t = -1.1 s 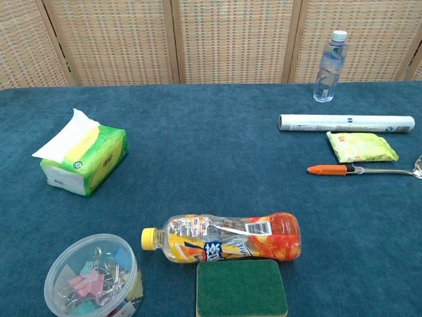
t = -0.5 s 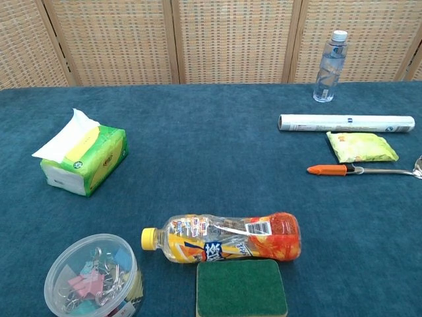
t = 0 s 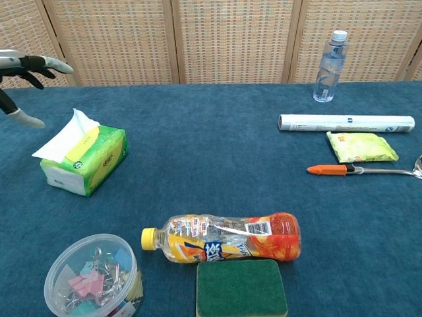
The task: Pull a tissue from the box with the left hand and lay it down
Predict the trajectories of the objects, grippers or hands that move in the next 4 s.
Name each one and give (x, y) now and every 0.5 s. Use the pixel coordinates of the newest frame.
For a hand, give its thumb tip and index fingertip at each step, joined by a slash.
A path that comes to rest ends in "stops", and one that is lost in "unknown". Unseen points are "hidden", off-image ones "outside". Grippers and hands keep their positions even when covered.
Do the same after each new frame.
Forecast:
white tissue sheet: (69, 137) (69, 137) (70, 134) (71, 112) (69, 35) (104, 36) (186, 110) (198, 152) (216, 172)
black and silver five-fingered robot hand: (44, 125)/(72, 71) (68, 129)/(89, 98) (77, 122)/(85, 110) (75, 110)/(79, 98) outside outside (167, 91)/(171, 74) (169, 127)/(180, 89) (146, 81)/(167, 1)

